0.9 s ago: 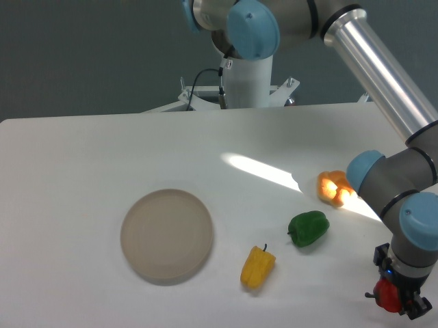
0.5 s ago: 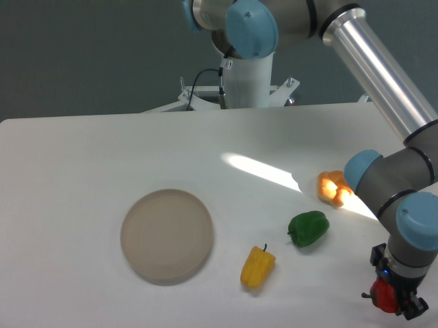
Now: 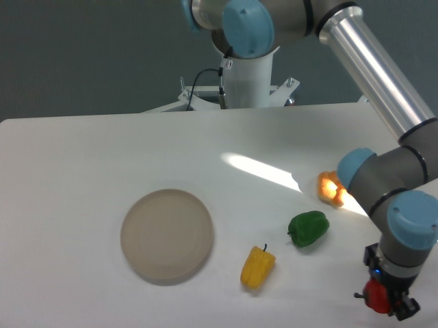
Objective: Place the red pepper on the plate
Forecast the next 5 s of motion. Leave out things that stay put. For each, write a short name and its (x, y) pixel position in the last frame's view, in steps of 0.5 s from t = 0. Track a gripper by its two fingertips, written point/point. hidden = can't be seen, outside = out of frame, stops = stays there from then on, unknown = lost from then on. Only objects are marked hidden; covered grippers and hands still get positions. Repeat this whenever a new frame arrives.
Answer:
red pepper: (378, 297) (310, 265) (229, 231) (176, 223) (165, 230) (168, 235) (171, 236) (172, 234) stops
gripper: outside/(381, 304) (318, 307)/(299, 278) (219, 277)/(203, 252) (153, 283)/(137, 261) (149, 293)/(134, 271) (152, 295)/(139, 273) (155, 296)/(144, 273) (156, 292)/(145, 270) (156, 291)/(145, 268) (157, 293)/(143, 264) (158, 295)/(142, 261)

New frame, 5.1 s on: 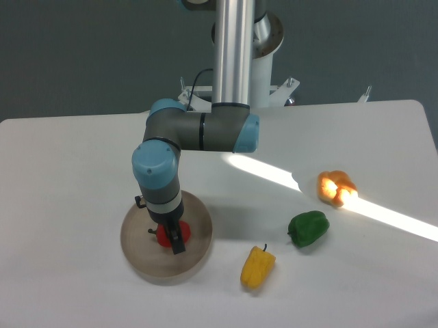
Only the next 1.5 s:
gripper: (158, 295)/(142, 261) (163, 291)/(145, 256) (181, 283)/(162, 249) (233, 266)/(213, 230)

